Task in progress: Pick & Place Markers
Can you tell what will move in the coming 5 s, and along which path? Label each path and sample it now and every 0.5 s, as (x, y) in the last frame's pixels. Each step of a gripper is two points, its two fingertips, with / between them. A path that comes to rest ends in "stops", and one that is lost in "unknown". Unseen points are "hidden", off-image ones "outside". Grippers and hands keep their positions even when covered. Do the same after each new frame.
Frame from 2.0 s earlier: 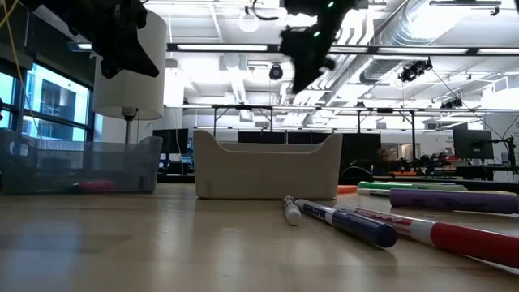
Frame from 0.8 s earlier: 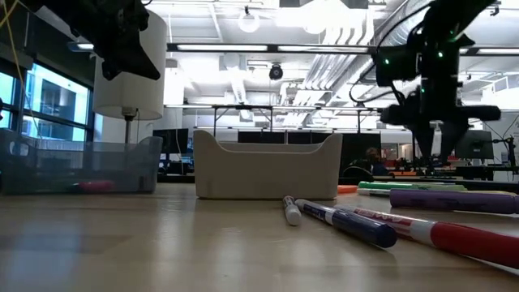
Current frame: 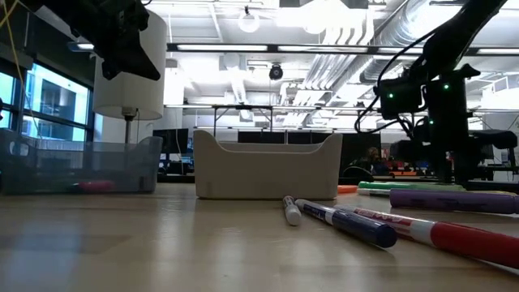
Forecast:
pink highlighter: hidden (397, 128) hidden hidden hidden hidden (172, 36) (107, 120) (119, 180) stops
robot's left gripper: (159, 77)/(159, 77) (174, 77)/(176, 71) (227, 19)/outside outside outside outside (174, 53)/(175, 51) (102, 127)/(102, 125) (115, 110)/(118, 104) (162, 51)/(163, 50) (261, 57)/(263, 55)
robot's right gripper: (451, 195)/(460, 193) (428, 166)/(431, 167) (327, 41)/(329, 43) outside outside outside (303, 43)/(310, 51) (311, 41)/(318, 49) (348, 56)/(355, 60) (434, 67)/(434, 68) outside

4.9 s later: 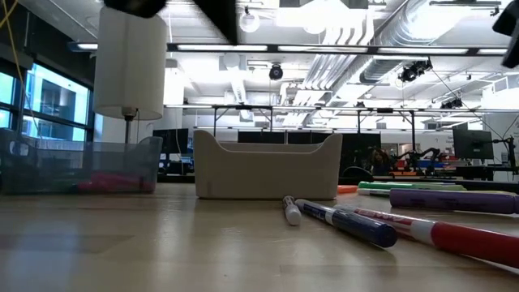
magenta Expo marker: (291, 209) (291, 209) (284, 209) (240, 209) (161, 214) (178, 260) (312, 266) (450, 268) (395, 267) (345, 265) (376, 265)
navy blue Expo marker: (347, 221) (347, 221) (335, 219) (313, 214) (314, 214) (364, 220) (414, 222) (421, 220) (409, 220) (414, 221) (415, 221)
red Expo marker: (438, 234) (438, 234) (448, 234) (458, 236) (447, 240) (454, 240) (465, 234) (478, 229) (487, 222) (494, 220) (503, 217)
robot's left gripper: (233, 46)/(234, 45) (278, 159)/(311, 148) (267, 218)/(306, 213) (218, 225)/(223, 226) (142, 60)/(143, 59) (248, 32)/(248, 31) (244, 10)/(245, 10) outside outside (334, 196)/(335, 196) (338, 196)/(356, 187)
robot's right gripper: (515, 65)/(513, 66) outside outside outside outside (477, 46)/(477, 46) (472, 49)/(472, 49) (483, 36)/(483, 36) (503, 31)/(502, 31) (513, 25)/(513, 25) (512, 25)/(512, 25)

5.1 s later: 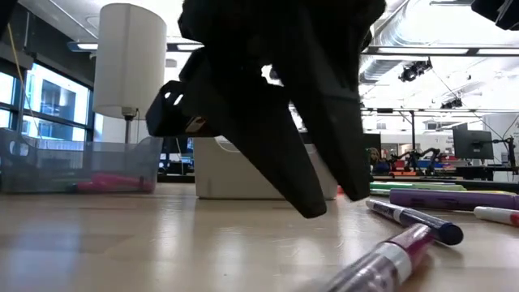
magenta Expo marker: (384, 265) (421, 267) (399, 268) (367, 271) (333, 272) (230, 267) (117, 243) (63, 215) (20, 202) hidden hidden
robot's left gripper: (332, 199)/(368, 183) (470, 131)/outside outside outside outside outside (253, 250)/(301, 234) (220, 94)/(243, 80) (6, 143)/(11, 156) outside outside
robot's right gripper: (512, 25)/(512, 25) (511, 25)/(511, 25) (514, 24)/(514, 24) (514, 24)/(514, 24) (514, 24)/(514, 24) (514, 24)/(514, 24) (514, 23)/(514, 23) (508, 22)/(508, 22) (501, 22)/(501, 22) (499, 23)/(499, 23) (483, 31)/(483, 31)

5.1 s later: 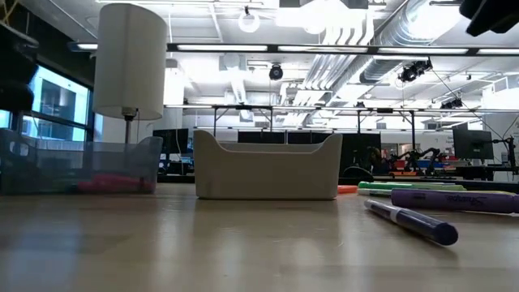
black and white marker: hidden hidden hidden hidden hidden hidden hidden (438, 282) (442, 282) (450, 281) (456, 281)
robot's left gripper: outside outside outside outside outside outside (71, 87)/(71, 86) (216, 11)/(216, 11) (149, 73)/(149, 73) (114, 121)/(114, 121) outside
robot's right gripper: (475, 34)/(475, 34) (470, 41)/(470, 41) (471, 45)/(471, 45) (469, 46)/(469, 46) (460, 48)/(460, 48) (451, 48)/(451, 48) (460, 44)/(460, 45) (492, 49)/(492, 49) (500, 47)/(500, 47) (502, 65)/(502, 65) outside

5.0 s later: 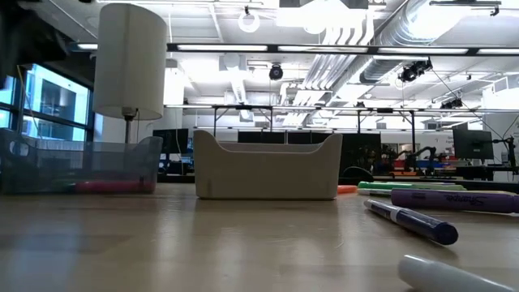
black and white marker: (456, 281) (458, 281) (460, 281) (459, 281) (362, 286) (298, 290) stops

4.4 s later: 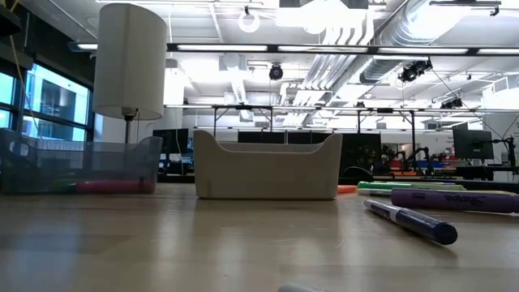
navy blue Expo marker: (412, 221) (412, 221) (412, 221) (412, 221) (412, 221) (412, 221) (422, 221) (440, 218) (460, 215) (476, 212) (477, 212)
black and white marker: (298, 290) (298, 290) (298, 290) (298, 290) hidden (444, 260) (455, 221) (411, 177) (332, 133) (268, 98) hidden
robot's left gripper: outside outside outside outside outside outside outside (15, 16)/(15, 16) (83, 42)/(83, 42) (128, 80)/(128, 80) (138, 86)/(138, 86)
robot's right gripper: outside outside outside outside outside outside outside (388, 54)/(391, 56) (283, 70)/(284, 70) (279, 116)/(279, 116) (286, 138)/(286, 137)

